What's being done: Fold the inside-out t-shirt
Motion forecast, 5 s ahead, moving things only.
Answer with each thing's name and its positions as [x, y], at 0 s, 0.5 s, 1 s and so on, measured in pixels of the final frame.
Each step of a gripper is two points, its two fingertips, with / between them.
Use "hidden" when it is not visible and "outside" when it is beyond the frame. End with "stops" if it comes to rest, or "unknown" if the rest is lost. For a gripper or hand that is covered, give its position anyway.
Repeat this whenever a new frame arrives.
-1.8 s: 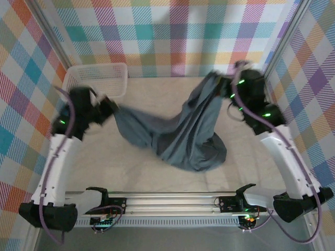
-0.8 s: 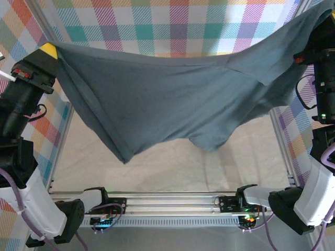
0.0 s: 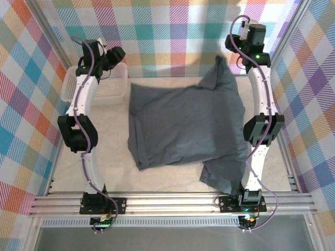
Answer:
grey t-shirt: [192, 125] [198, 128] [197, 128] [195, 126] [193, 122] [190, 119] [189, 118] [189, 116] [189, 116] [191, 108] [197, 118]
robot's left gripper: [117, 57]/[123, 52] [151, 97]/[159, 94] [152, 147]/[159, 146] [139, 120]/[143, 118] [132, 117]/[139, 112] [128, 121]/[136, 116] [129, 124]/[136, 118] [133, 136]/[140, 133] [130, 133]/[134, 133] [132, 113]/[132, 113] [132, 114]/[133, 114]
robot's right gripper: [230, 37]/[239, 39] [237, 87]/[247, 92] [233, 151]/[237, 157] [220, 140]/[225, 147] [218, 149]/[223, 155] [212, 184]/[217, 188] [213, 184]/[213, 184] [219, 151]/[219, 151] [219, 149]/[219, 149] [242, 123]/[242, 123] [268, 101]/[268, 101]

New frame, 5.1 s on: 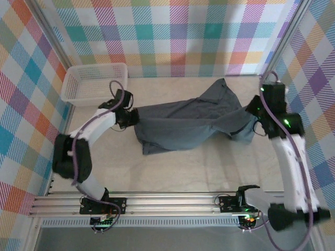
grey t-shirt: [199, 121] [198, 122] [198, 122] [198, 122] [198, 122] [198, 122] [192, 83] [189, 53] [190, 46] [191, 47] [190, 80]
robot's left gripper: [136, 122]/[136, 122] [144, 124]/[148, 122] [143, 125]/[149, 125] [139, 125]/[144, 127] [140, 125]/[145, 125] [143, 126]/[143, 126] [109, 53]/[109, 53] [70, 42]/[70, 42] [107, 19]/[108, 19] [99, 14]/[99, 14] [133, 122]/[133, 122]
robot's right gripper: [259, 103]/[259, 103] [237, 111]/[237, 111] [236, 114]/[236, 114] [236, 114]/[236, 114] [236, 114]/[236, 114] [235, 114]/[236, 114] [277, 34]/[277, 34] [331, 6]/[331, 6] outside outside [231, 108]/[231, 108]

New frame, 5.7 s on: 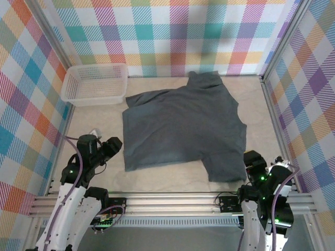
grey t-shirt: [189, 125] [189, 127] [189, 127] [189, 127] [189, 127] [190, 128] [194, 131] [194, 131] [194, 132] [193, 131] [193, 125]
robot's left gripper: [113, 147]/[120, 141] [136, 118]/[136, 118] [146, 109]/[146, 109] [145, 111]/[150, 109] [127, 121]/[138, 116] [116, 141]/[131, 133] [118, 170]/[123, 165] [127, 170]/[131, 165] [129, 170]/[129, 170] [123, 164]/[123, 164] [121, 143]/[121, 143]
robot's right gripper: [247, 151]/[250, 158] [237, 118]/[237, 118] [230, 136]/[230, 136] [239, 135]/[242, 139] [242, 151]/[247, 157] [244, 153]/[244, 153] [251, 152]/[251, 152] [249, 154]/[249, 154] [249, 155]/[249, 155] [249, 158]/[250, 158] [250, 140]/[250, 140]

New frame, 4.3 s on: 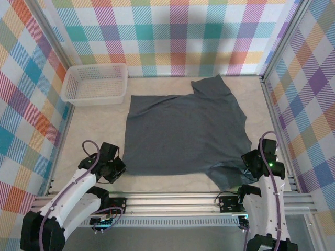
grey t-shirt: [193, 134] [193, 126] [193, 123] [193, 123] [191, 122] [190, 120] [190, 120] [190, 129] [191, 141] stops
robot's left gripper: [123, 171]/[123, 171] [121, 148]/[121, 148] [124, 137]/[124, 137] [117, 136]/[125, 130] [116, 147]/[125, 140] [118, 144]/[128, 137] [139, 126]/[139, 126] [135, 146]/[136, 145] [132, 127]/[140, 124] [132, 116]/[142, 115] [121, 116]/[130, 115]
robot's right gripper: [249, 161]/[249, 161] [251, 143]/[251, 143] [249, 133]/[249, 133] [248, 137]/[254, 146] [236, 160]/[236, 160] [226, 114]/[226, 114] [232, 131]/[232, 131] [241, 152]/[241, 152] [240, 109]/[247, 113] [229, 106]/[237, 109] [235, 105]/[235, 105]

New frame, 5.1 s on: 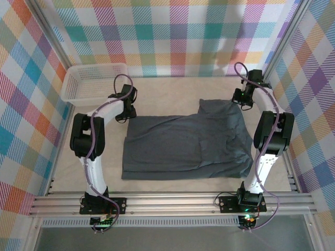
grey t-shirt: [191, 143] [190, 142] [189, 140] [188, 141] [188, 143] [188, 147] [188, 149] stops
robot's left gripper: [121, 117]/[130, 115] [131, 117]/[133, 117] [129, 110]/[129, 110] [128, 112]/[128, 112] [125, 120]/[125, 120] [124, 135]/[124, 135] [123, 140]/[123, 140] [119, 131]/[127, 127] [122, 131]/[132, 127] [121, 131]/[131, 126] [127, 133]/[135, 130]
robot's right gripper: [236, 101]/[236, 101] [234, 104]/[234, 104] [234, 101]/[234, 101] [237, 102]/[237, 102] [240, 108]/[240, 108] [240, 123]/[240, 123] [240, 137]/[240, 137] [237, 113]/[245, 118] [220, 117]/[225, 119] [228, 113]/[228, 113] [229, 139]/[238, 145]

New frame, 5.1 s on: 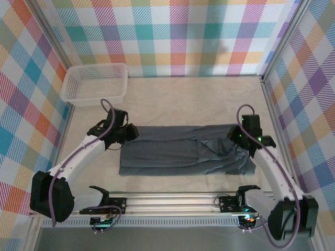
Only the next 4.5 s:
grey t-shirt: [187, 150] [187, 150] [195, 128] [167, 136] [167, 136] [167, 136] [166, 136] [166, 136] [166, 139] [164, 127]
robot's left gripper: [134, 134]/[137, 133] [152, 145]/[152, 145] [176, 103]/[177, 103] [168, 102]/[173, 100] [139, 127]/[145, 124] [141, 158]/[147, 154] [137, 178]/[145, 172] [149, 175]/[152, 173] [145, 179]/[145, 179] [143, 159]/[143, 159]
robot's right gripper: [231, 133]/[238, 137] [229, 139]/[229, 139] [225, 137]/[225, 137] [176, 152]/[181, 155] [199, 157]/[208, 161] [199, 163]/[202, 164] [196, 164]/[196, 164] [196, 166]/[196, 166] [198, 177]/[198, 177] [193, 153]/[193, 153]

